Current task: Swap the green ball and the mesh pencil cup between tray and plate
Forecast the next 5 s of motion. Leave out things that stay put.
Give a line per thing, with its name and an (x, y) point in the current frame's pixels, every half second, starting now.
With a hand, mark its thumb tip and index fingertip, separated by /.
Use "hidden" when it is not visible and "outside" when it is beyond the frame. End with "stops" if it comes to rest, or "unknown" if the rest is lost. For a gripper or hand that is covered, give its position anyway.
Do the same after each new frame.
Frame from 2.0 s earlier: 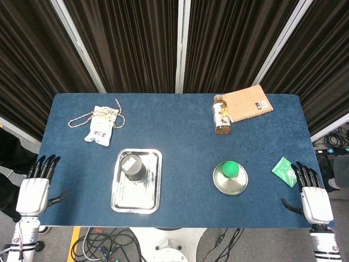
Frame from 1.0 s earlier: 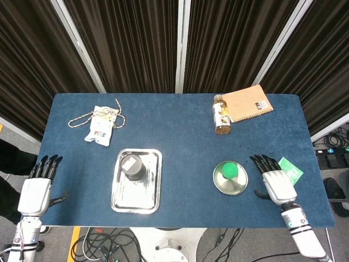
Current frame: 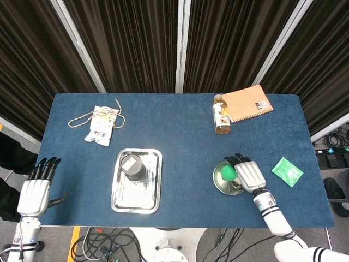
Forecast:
green ball: (229, 173) (228, 174) (214, 172) (193, 177) (186, 184) stops
left hand: (68, 194)/(61, 158) (68, 194)/(60, 159) (66, 194)/(59, 159) (65, 196)/(58, 160) (65, 197)/(57, 162) (64, 197)/(57, 163) (67, 194)/(60, 159) (89, 183)/(87, 147) (118, 174)/(124, 139) (128, 178)/(138, 144) (131, 178)/(143, 150)
right hand: (232, 183)/(225, 158) (229, 184)/(223, 163) (216, 181)/(208, 162) (196, 186)/(185, 167) (191, 192)/(178, 174) (191, 193)/(176, 174) (203, 185)/(188, 161) (242, 178)/(237, 147) (265, 178)/(267, 145) (266, 178)/(268, 144) (268, 177)/(270, 144)

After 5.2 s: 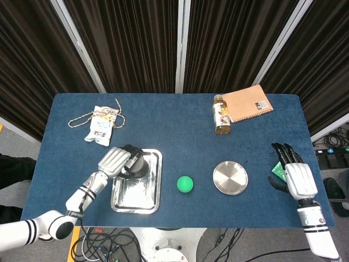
black mesh pencil cup: (136, 165) (156, 149) (182, 147) (185, 153) (191, 152) stops
left hand: (131, 176)/(143, 152) (153, 160)/(165, 136) (176, 159)/(190, 134) (179, 164)/(193, 140) (179, 162)/(196, 136) (160, 157)/(173, 130) (162, 178)/(177, 157) (174, 197)/(192, 180) (182, 198)/(201, 184) (183, 198)/(200, 185) (184, 197)/(198, 187)
right hand: (268, 177)/(272, 144) (274, 177)/(280, 144) (287, 179)/(298, 146) (288, 179)/(300, 146) (289, 179)/(301, 146) (291, 177)/(303, 144) (292, 175)/(305, 142) (294, 174)/(306, 141) (299, 176)/(313, 143) stops

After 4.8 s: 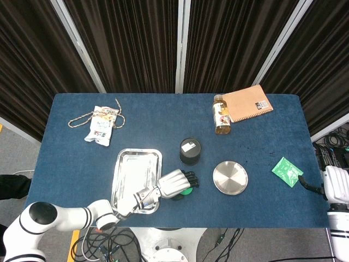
green ball: (184, 187) (184, 188) (161, 180) (145, 176) (142, 174) (135, 178) (136, 179) (140, 176) (140, 177) (134, 178) (131, 169)
black mesh pencil cup: (190, 151) (190, 151) (190, 151) (190, 151) (190, 151) (190, 151) (190, 151) (190, 152) (198, 154) (228, 168) (233, 174)
left hand: (183, 197)/(198, 186) (184, 198)/(196, 188) (160, 191)/(172, 177) (146, 188)/(156, 169) (129, 180)/(137, 157) (91, 181)/(91, 152) (77, 184)/(74, 154) (75, 188)/(71, 159) (75, 192)/(71, 162) stops
right hand: (299, 176)/(313, 143) (299, 175)/(313, 143) (296, 175)/(310, 142) (291, 175)/(304, 142) (280, 174)/(287, 140) (236, 170)/(229, 137) (204, 164)/(192, 133) (193, 163)/(181, 136) (201, 166)/(190, 140) (232, 180)/(223, 153) (237, 185)/(228, 156)

